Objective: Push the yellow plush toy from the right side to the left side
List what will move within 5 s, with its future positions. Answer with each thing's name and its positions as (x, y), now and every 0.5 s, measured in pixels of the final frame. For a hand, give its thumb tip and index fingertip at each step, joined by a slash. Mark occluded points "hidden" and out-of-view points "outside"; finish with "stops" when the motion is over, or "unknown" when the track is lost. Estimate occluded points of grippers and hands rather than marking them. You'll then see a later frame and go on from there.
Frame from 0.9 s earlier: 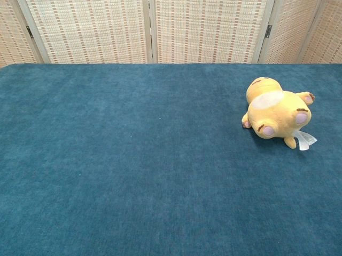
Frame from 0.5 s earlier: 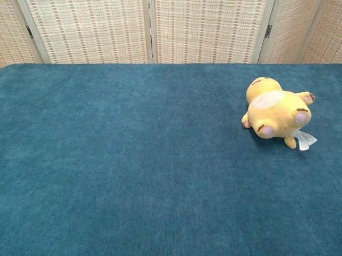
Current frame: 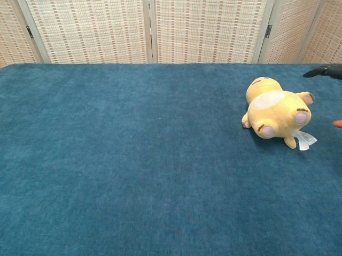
yellow plush toy: (276, 110) (271, 111) (259, 103) (140, 125) (129, 153) (129, 153) (129, 153) (129, 153) (129, 153) (123, 152) (88, 132)
left robot hand: outside outside outside outside outside outside outside (84, 145)/(121, 73) (139, 168)/(177, 108) (133, 168)/(162, 133) (98, 144)/(119, 118)
right robot hand: (333, 124)/(304, 76) (287, 132)/(262, 93) (269, 114)/(250, 85) (162, 139)/(129, 105) (149, 166)/(116, 137) (180, 167)/(134, 106) outside outside outside outside outside

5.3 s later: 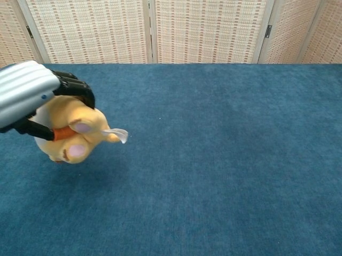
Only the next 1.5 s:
yellow plush toy: (67, 121) (9, 130) (9, 157) (11, 153)
left robot hand: (76, 130)/(94, 109) (6, 139)/(28, 119) (10, 165)/(30, 147) (8, 162)/(38, 101)

